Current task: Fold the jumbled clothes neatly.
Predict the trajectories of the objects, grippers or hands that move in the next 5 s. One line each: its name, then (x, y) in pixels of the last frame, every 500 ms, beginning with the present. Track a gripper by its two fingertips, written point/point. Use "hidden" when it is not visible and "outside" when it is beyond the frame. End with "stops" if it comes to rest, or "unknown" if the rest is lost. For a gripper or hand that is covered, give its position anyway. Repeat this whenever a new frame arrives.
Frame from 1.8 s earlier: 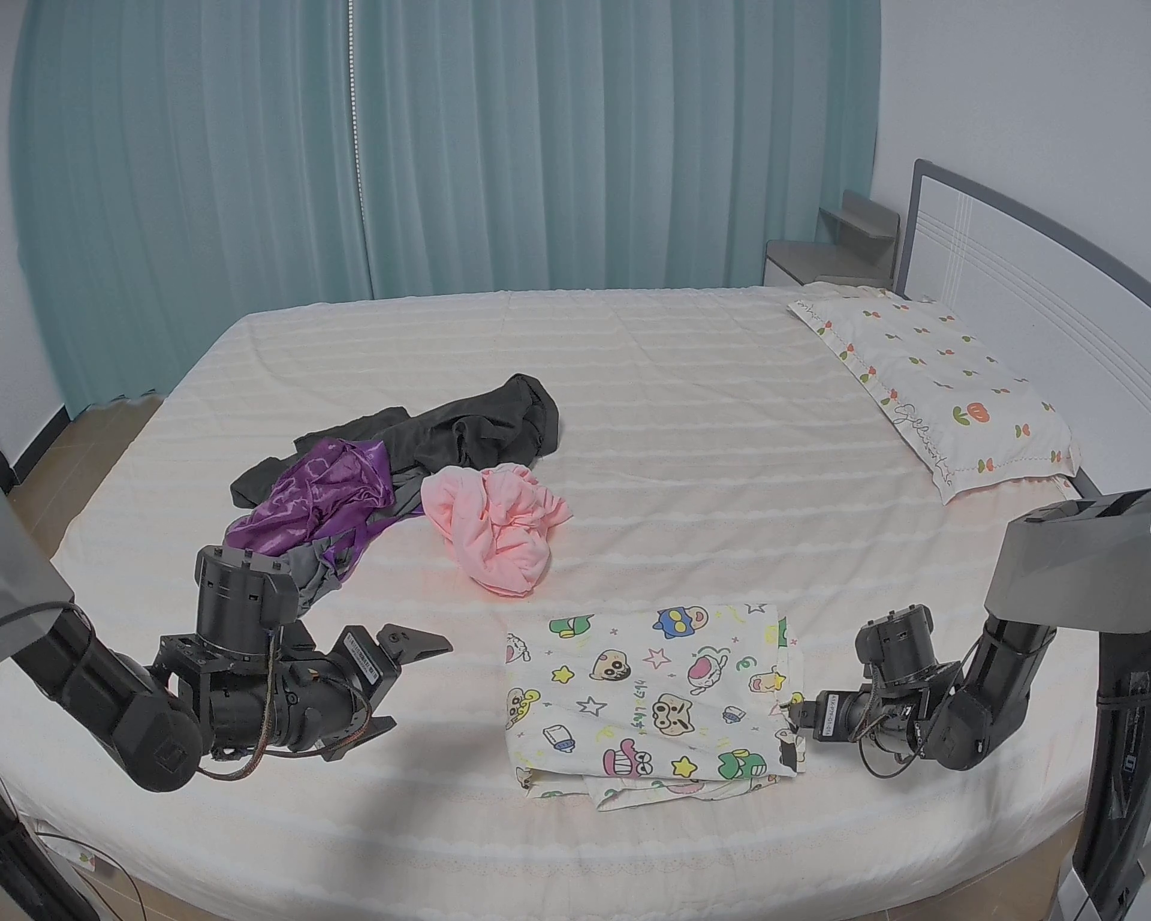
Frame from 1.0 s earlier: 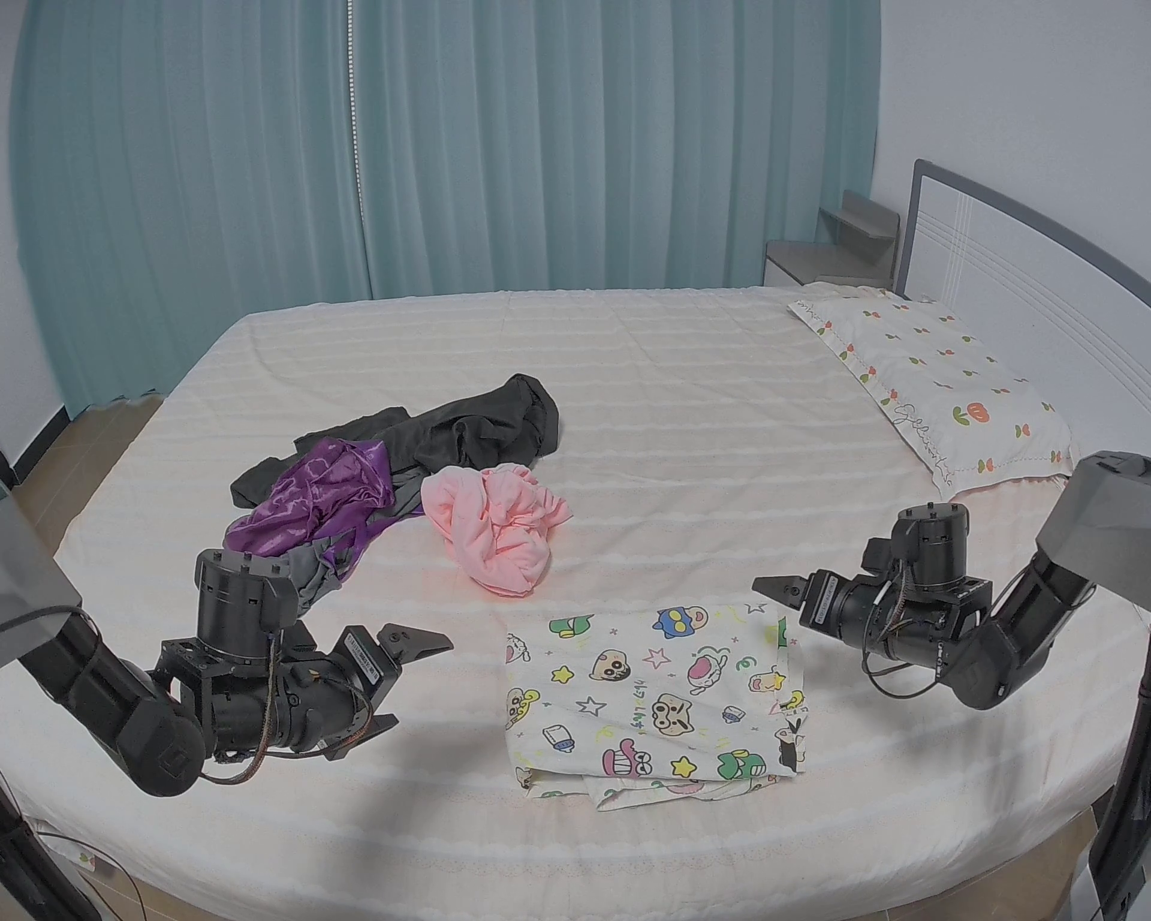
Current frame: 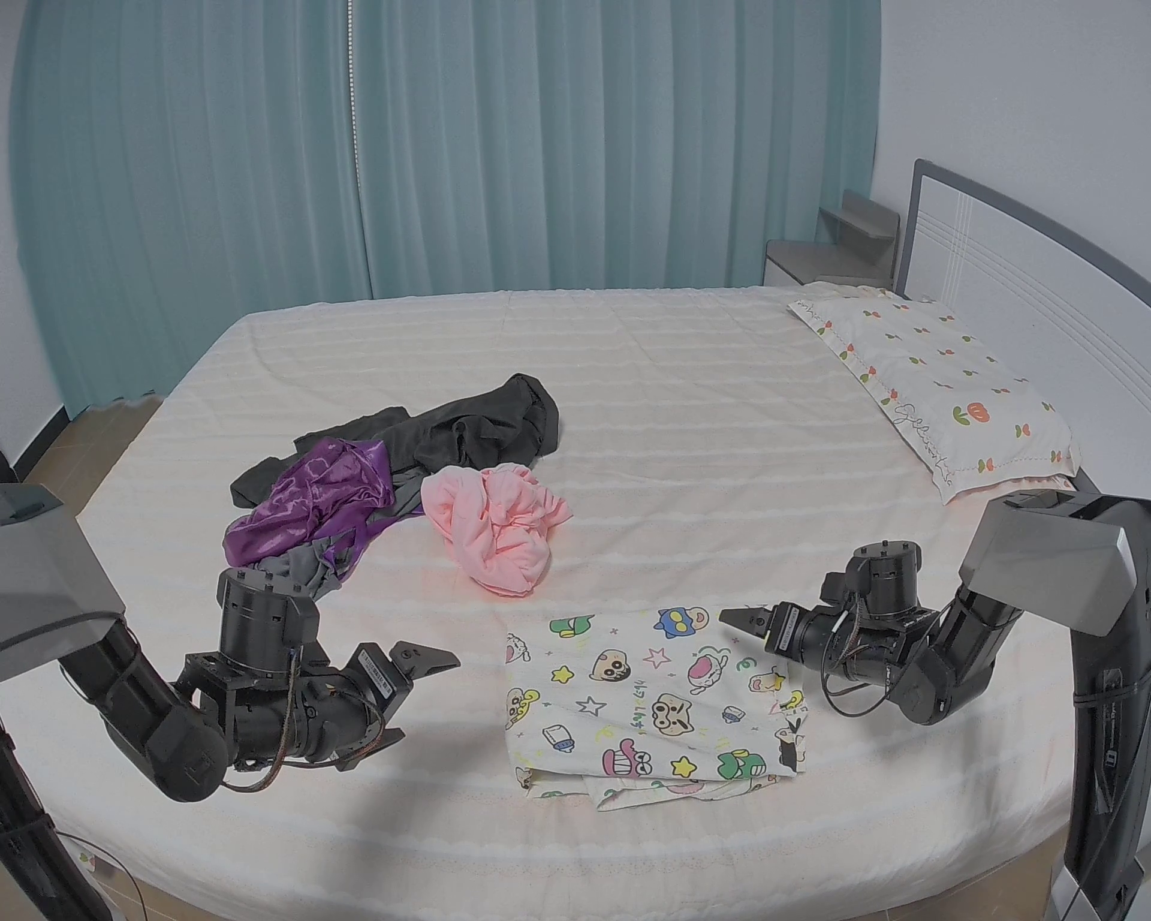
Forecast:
robot's left gripper: (401, 731)/(453, 663) (401, 732)/(453, 665) (401, 732)/(453, 665) (400, 732)/(451, 664) (400, 734)/(452, 666) (400, 736)/(452, 668) (400, 736)/(452, 669) (400, 736)/(452, 669) (413, 732)/(467, 666) (476, 708)/(549, 673) (516, 709)/(587, 687)
robot's right gripper: (725, 615)/(779, 637) (739, 612)/(760, 620) (775, 592)/(778, 593) (767, 587)/(817, 611) (763, 692)/(825, 709) (745, 738)/(798, 746) (793, 747)/(796, 747) (809, 754)/(813, 755) (793, 734)/(856, 747) (760, 678)/(818, 694) (734, 678)/(790, 692)

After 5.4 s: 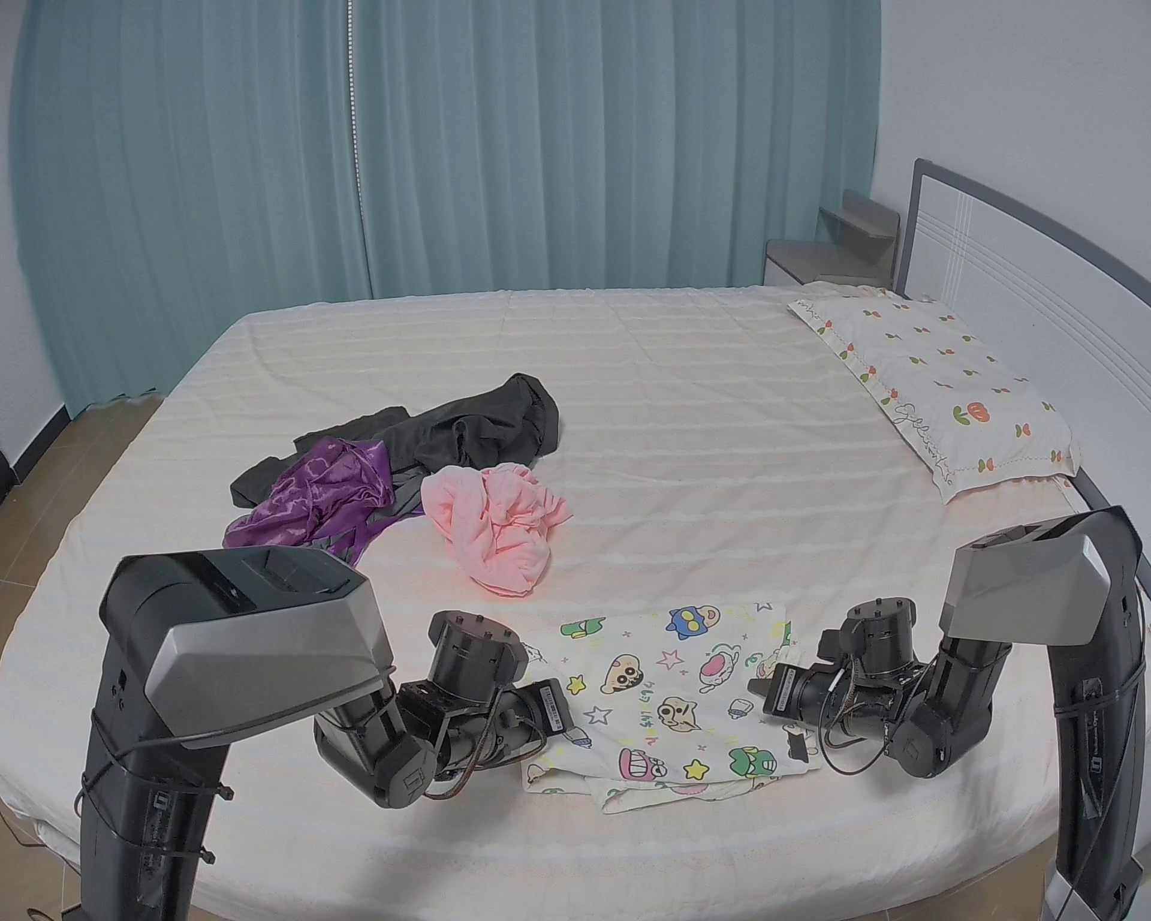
robot's left gripper: (551, 705)/(559, 702) (545, 701)/(553, 698) (540, 699)/(548, 696) (536, 700)/(544, 697) (534, 705)/(542, 703) (532, 714)/(541, 711) (506, 733)/(565, 711) (471, 748)/(537, 706) (442, 750)/(498, 699) stops
robot's right gripper: (752, 682)/(756, 683) (752, 682)/(756, 683) (753, 681)/(756, 682) (753, 680)/(756, 681) (754, 679)/(757, 680) (755, 683)/(759, 684) (735, 684)/(779, 695) (757, 703)/(819, 716) (755, 764)/(798, 766) (798, 777)/(801, 777) (782, 732)/(844, 738)

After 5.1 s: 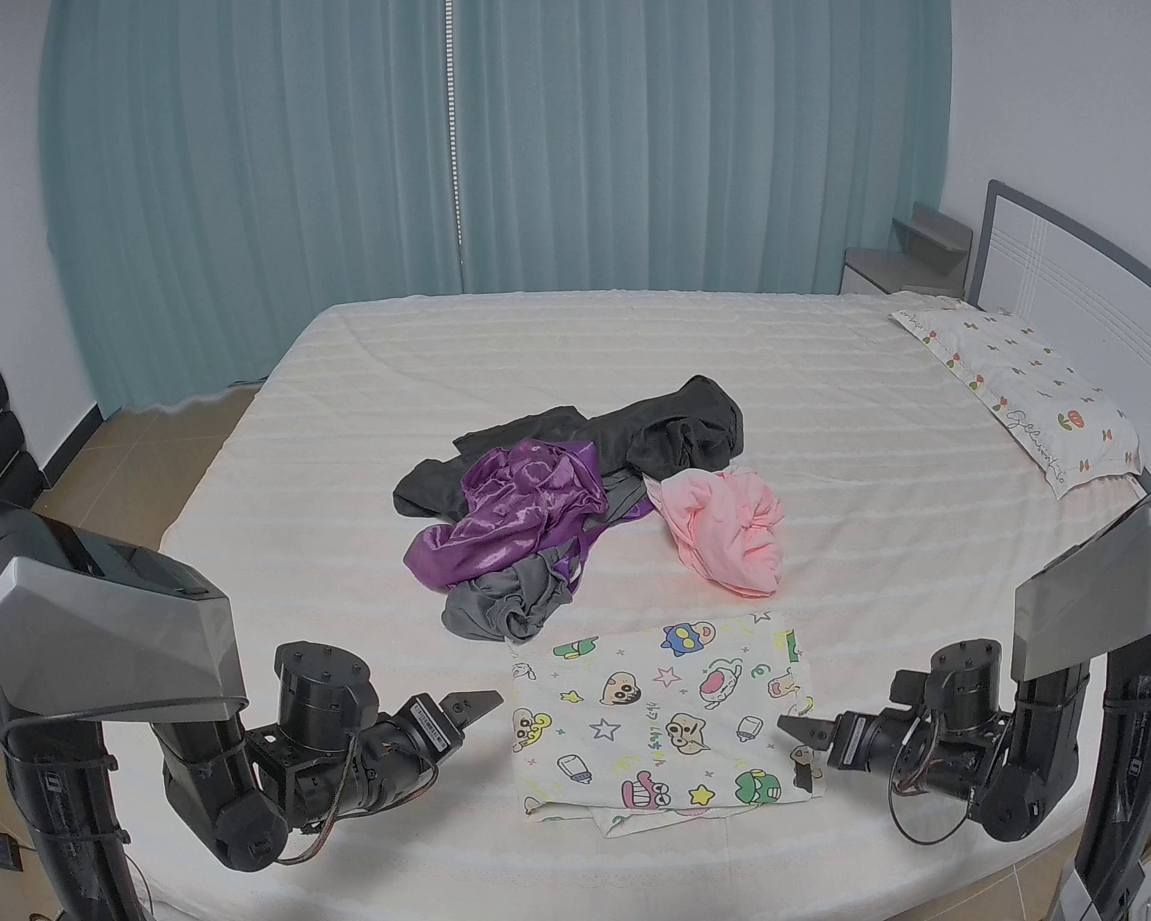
robot's left gripper: (439, 750)/(496, 699) (439, 751)/(496, 700) (440, 752)/(496, 701) (440, 752)/(497, 701) (437, 751)/(494, 700) (402, 704)/(465, 661) (262, 638)/(342, 605) (128, 598)/(212, 571) (36, 667)/(117, 678) outside outside
robot's right gripper: (782, 708)/(843, 717) (749, 608)/(808, 629) (767, 623)/(770, 624) (776, 604)/(779, 605) (761, 589)/(817, 615) (824, 586)/(882, 615) (931, 589)/(983, 612) (1015, 650)/(1067, 642) (1043, 776)/(1109, 725) (1075, 779)/(1145, 723) (1069, 789)/(1141, 735)

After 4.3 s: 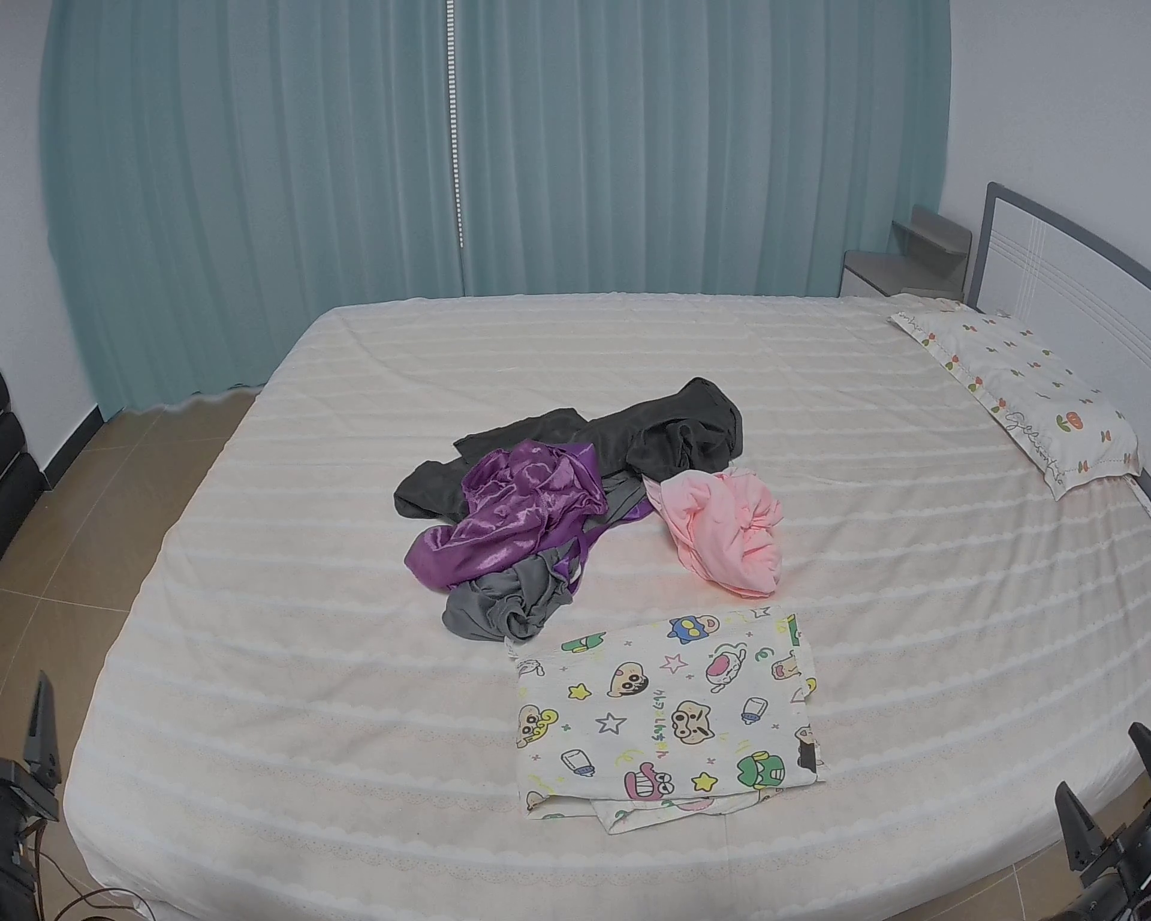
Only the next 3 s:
robot's left gripper: outside/(34, 677) outside outside (42, 752)/(129, 804) (60, 762)/(142, 817) (42, 759)/(120, 797) (64, 770)/(148, 821)
robot's right gripper: (1067, 780)/(1136, 724) (1069, 788)/(1141, 734) (1070, 788)/(1140, 737) (1060, 799)/(1133, 737) (1072, 786)/(1140, 737) (1092, 767)/outside (1093, 766)/outside

